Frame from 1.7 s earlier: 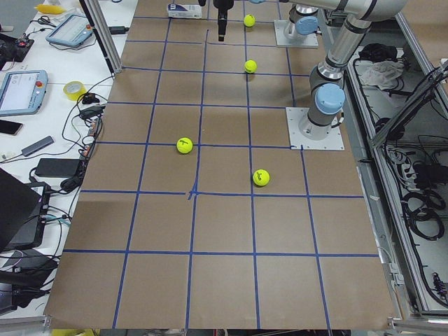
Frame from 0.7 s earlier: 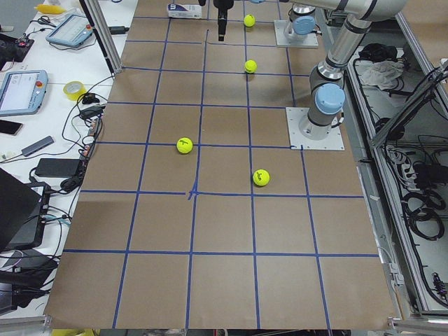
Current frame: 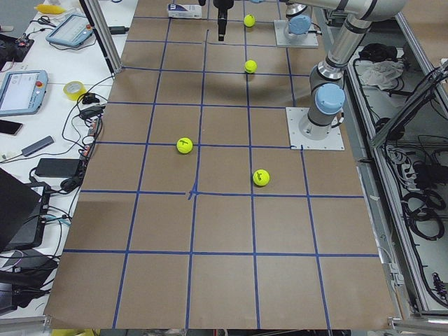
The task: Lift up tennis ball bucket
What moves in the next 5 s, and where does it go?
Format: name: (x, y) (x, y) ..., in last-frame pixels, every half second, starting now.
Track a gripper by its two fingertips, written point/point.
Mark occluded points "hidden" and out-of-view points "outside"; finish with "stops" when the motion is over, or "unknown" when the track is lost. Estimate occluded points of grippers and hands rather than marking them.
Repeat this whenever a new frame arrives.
clear tennis ball can with white label: (185, 11) (185, 11) (185, 11) (185, 11) (185, 10) (184, 8) (182, 12) (181, 24) (179, 36) (183, 46) (188, 56)
robot's right gripper: outside (169, 5)/outside (171, 11)/(172, 3) (172, 15)/(173, 7) (172, 18)/(173, 10) (171, 13)/(171, 7) (169, 16)/(168, 9) (169, 31)/(164, 24) (176, 47)/(166, 42) (185, 63)/(173, 60) (193, 70)/(180, 69)

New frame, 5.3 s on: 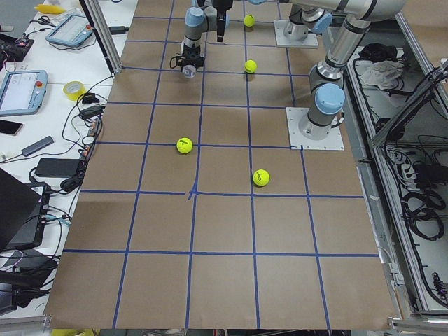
clear tennis ball can with white label: (191, 62) (194, 64) (198, 67) (199, 69) (198, 70) (198, 71) (194, 71) (190, 70) (186, 70) hidden hidden
robot's left gripper: (220, 43)/(220, 29) (220, 43)/(220, 29) (220, 43)/(220, 30) (220, 44)/(220, 30) (220, 44)/(220, 30) (220, 44)/(220, 30) (220, 44)/(220, 30) (218, 47)/(218, 32) (210, 57)/(209, 40) (190, 74)/(188, 57) (177, 80)/(175, 63)
robot's right gripper: (196, 73)/(184, 73) (201, 78)/(189, 78) (205, 81)/(192, 81) (206, 80)/(193, 79) (208, 82)/(195, 81) (205, 79)/(190, 77) (201, 71)/(185, 68) (189, 43)/(174, 39) (194, 14)/(182, 9) (200, 2)/outside outside

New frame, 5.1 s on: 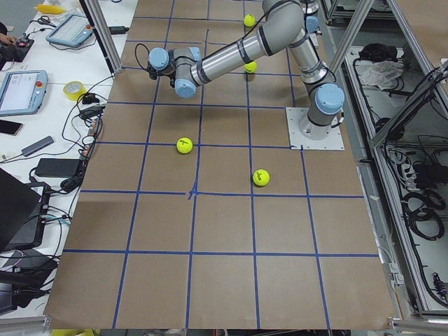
clear tennis ball can with white label: hidden hidden hidden hidden hidden hidden hidden (176, 61) (172, 67) (173, 69) (175, 70)
robot's left gripper: (177, 82)/(174, 65) (182, 88)/(179, 71) (183, 81)/(181, 73) (181, 69)/(180, 66) (180, 49)/(180, 48) (180, 37)/(179, 36) (176, 39)/(176, 38) (175, 47)/(176, 46) (171, 53)/(171, 52) stops

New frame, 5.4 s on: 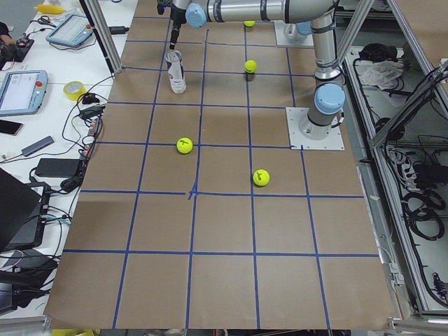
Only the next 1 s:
robot's left gripper: (171, 51)/(173, 42) (184, 35)/(186, 25) (211, 34)/(212, 23)

